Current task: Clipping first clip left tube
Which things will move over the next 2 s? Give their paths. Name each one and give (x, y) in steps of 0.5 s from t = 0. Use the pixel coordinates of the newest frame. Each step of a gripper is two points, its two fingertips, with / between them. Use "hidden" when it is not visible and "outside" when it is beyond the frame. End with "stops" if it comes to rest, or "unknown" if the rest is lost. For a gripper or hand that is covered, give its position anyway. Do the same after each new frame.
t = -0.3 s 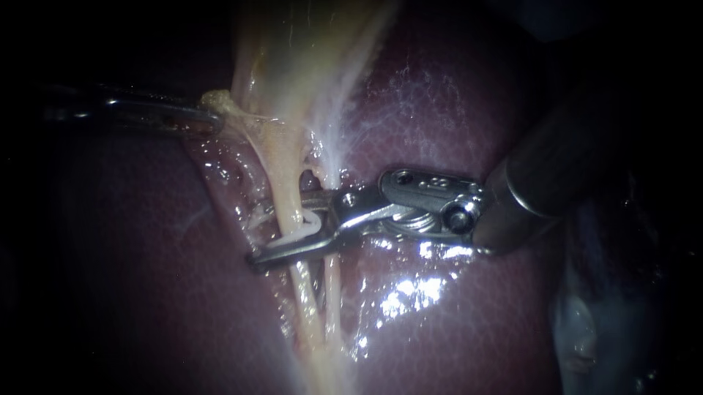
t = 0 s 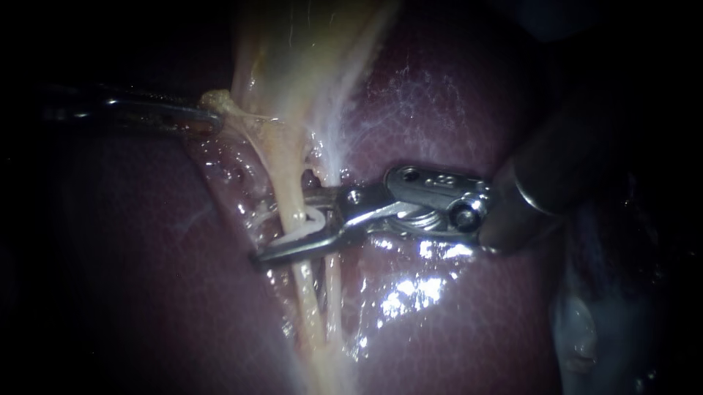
white surgical clip: (291, 222) (292, 235) (299, 269) (301, 306) (292, 303)
right gripper: (253, 260)/(258, 211) (257, 273)/(255, 226) (268, 308)/(259, 262) (273, 343)/(261, 304) (258, 335)/(252, 309)

